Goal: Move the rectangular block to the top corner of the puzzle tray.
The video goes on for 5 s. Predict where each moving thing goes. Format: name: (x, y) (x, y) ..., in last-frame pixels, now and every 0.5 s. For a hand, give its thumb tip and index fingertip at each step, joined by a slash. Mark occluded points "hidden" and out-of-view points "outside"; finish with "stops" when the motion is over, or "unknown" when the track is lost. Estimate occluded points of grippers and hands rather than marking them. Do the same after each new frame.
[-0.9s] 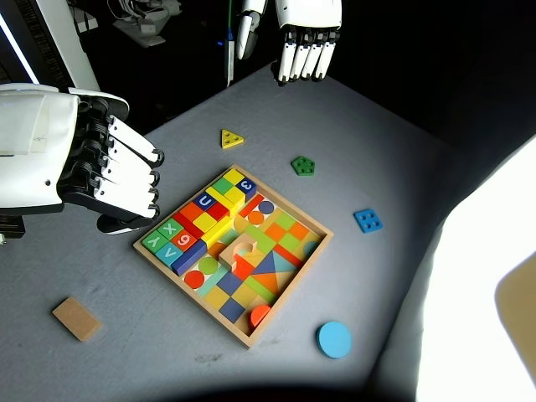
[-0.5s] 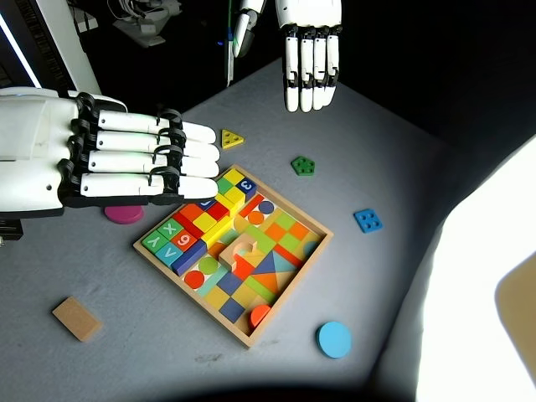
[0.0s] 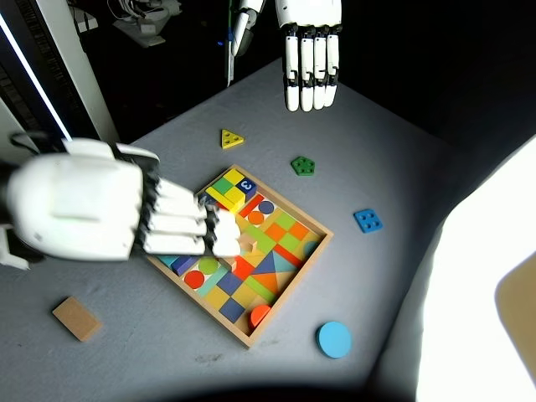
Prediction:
wooden arch block: (238, 252) (238, 252) hidden hidden hidden hidden hidden hidden hidden hidden (252, 302)
left white robot hand: (157, 162)/(219, 209) (187, 177)/(249, 224) (205, 188)/(257, 231) (215, 197)/(250, 235) (219, 200)/(247, 237) (219, 201)/(245, 239) (218, 200)/(244, 240) (217, 205)/(244, 248) (217, 219)/(245, 267) (219, 235)/(248, 284) (220, 244)/(251, 294)

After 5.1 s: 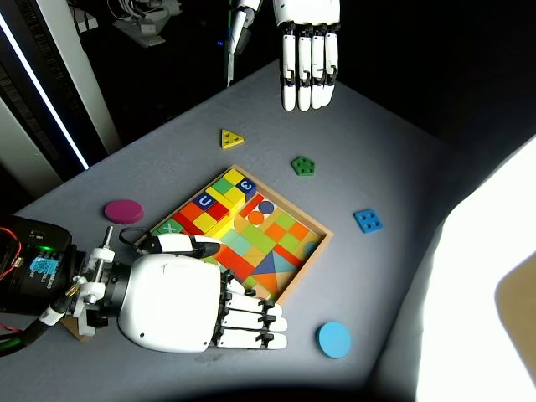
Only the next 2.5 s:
wooden arch block: (252, 302) (253, 307) (254, 311) stops
left white robot hand: (220, 246)/(252, 296) (225, 250)/(257, 301) (230, 253)/(262, 307) (224, 235)/(255, 290) (201, 182)/(232, 238) (179, 130)/(208, 186)
right white robot hand: (232, 54)/(289, 110) (232, 54)/(289, 110) (232, 54)/(289, 110) (233, 55)/(287, 106) (237, 56)/(283, 94) (240, 58)/(278, 82)

